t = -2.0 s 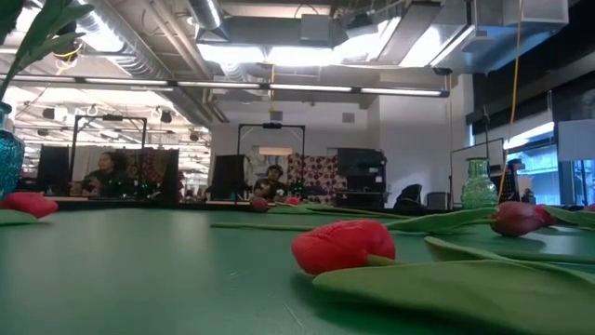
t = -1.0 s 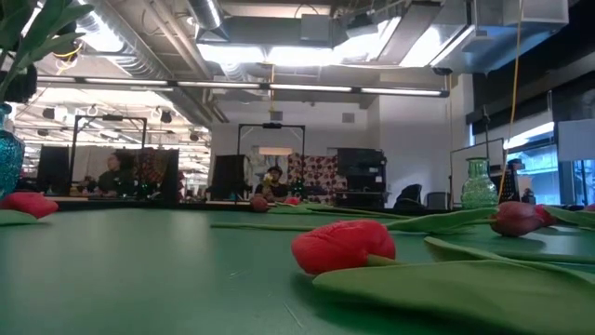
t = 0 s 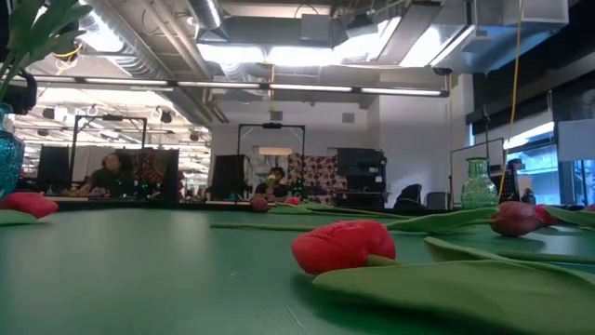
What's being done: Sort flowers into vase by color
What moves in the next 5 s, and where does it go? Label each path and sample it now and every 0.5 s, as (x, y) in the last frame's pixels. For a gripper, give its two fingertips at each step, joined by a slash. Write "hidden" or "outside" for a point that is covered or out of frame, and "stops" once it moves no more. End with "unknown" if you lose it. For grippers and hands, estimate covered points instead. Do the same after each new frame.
tulip with long green leaves: (24, 49) (24, 49) (20, 49) (18, 49) (17, 49) (17, 49) (14, 45) (11, 41) stops
robot's right gripper: outside outside outside outside outside outside outside outside (282, 122)/(302, 125) (321, 183)/(338, 185) (327, 205)/(339, 204)

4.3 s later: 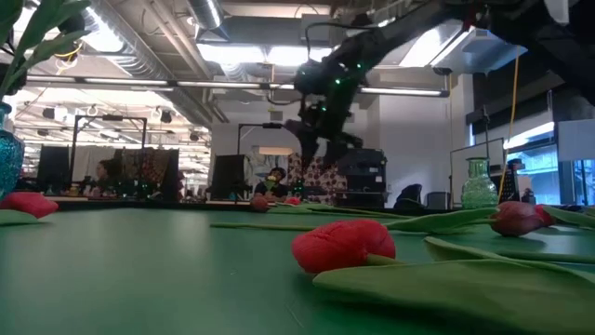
red tulip: (333, 208) (331, 206) (329, 204) (327, 202) (351, 85) (420, 55) (449, 74) (450, 82) (448, 90) (447, 97) (445, 105)
robot's right gripper: (303, 169)/(321, 172) (324, 193)/(338, 193) (328, 215)/(334, 215) (322, 199)/(323, 199) (339, 84)/(340, 84) (431, 63)/(432, 63) (452, 79)/(453, 79) (449, 85)/(450, 85) (448, 96)/(449, 96) (446, 104)/(449, 103) (447, 119)/(454, 117)

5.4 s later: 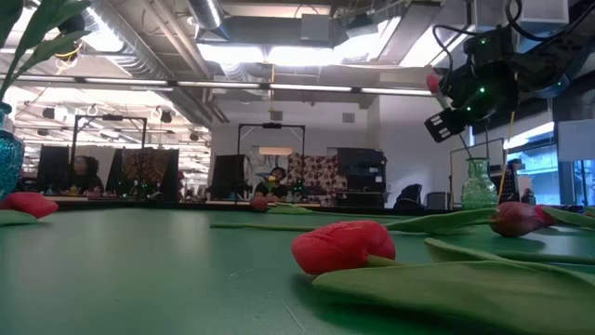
red tulip: (563, 217) (563, 217) (563, 217) (563, 217) (563, 217) (563, 218) (548, 211) (506, 144) (484, 58) (491, 54) (485, 59)
robot's right gripper: (447, 127)/(457, 122) (445, 135)/(463, 125) (448, 129)/(469, 121) (481, 97)/(506, 96) (526, 125)/(558, 129) (545, 213)/(568, 212) (547, 229)/(558, 228) (444, 130)/(445, 130) (496, 19)/(497, 20) (479, 22)/(480, 22) (484, 39)/(484, 39)

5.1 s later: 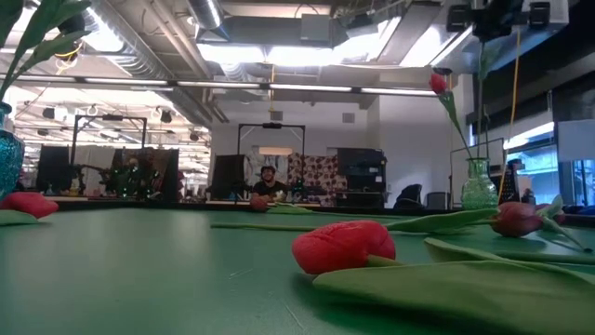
red tulip: (483, 61) (480, 82) (480, 112) (471, 114) (462, 116) stops
robot's right gripper: (480, 42)/(481, 42) (473, 61)/(479, 61) (465, 68)/(484, 67) (462, 86)/(481, 88) (453, 65)/(469, 72) (462, 32)/(478, 40) outside/(412, 5) outside outside/(444, 38) outside/(447, 84) outside/(431, 265)

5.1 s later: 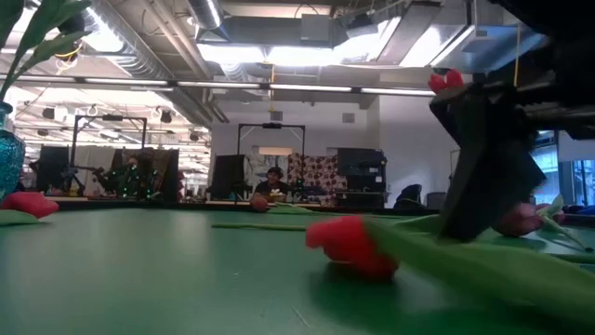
red tulip: (451, 265) (460, 249) (458, 253) (448, 242) hidden hidden (446, 33) (455, 43) (462, 52) (460, 56) (459, 60)
robot's right gripper: (565, 307)/(434, 247) (465, 96)/(444, 143) (408, 253)/(405, 246) (394, 260)/(394, 258) (298, 20)/(299, 21) outside outside outside (440, 7)/(440, 7) (439, 9)/(439, 9) (441, 21)/(441, 21)

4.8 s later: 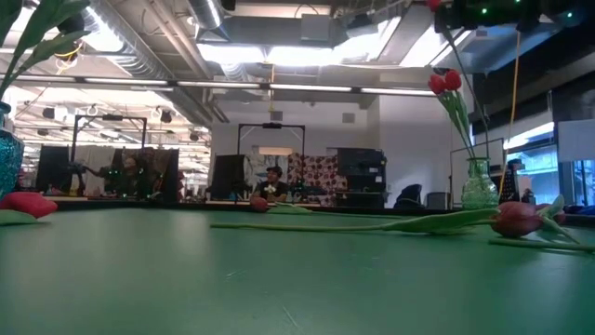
red tulip: (459, 60) hidden hidden hidden hidden hidden (329, 33) (322, 42) hidden hidden hidden
robot's left gripper: outside outside outside (304, 6)/outside (309, 8)/outside outside outside outside outside (314, 5)/outside outside
robot's right gripper: (439, 16)/(439, 16) (442, 31)/(442, 31) outside outside outside outside outside outside outside outside outside

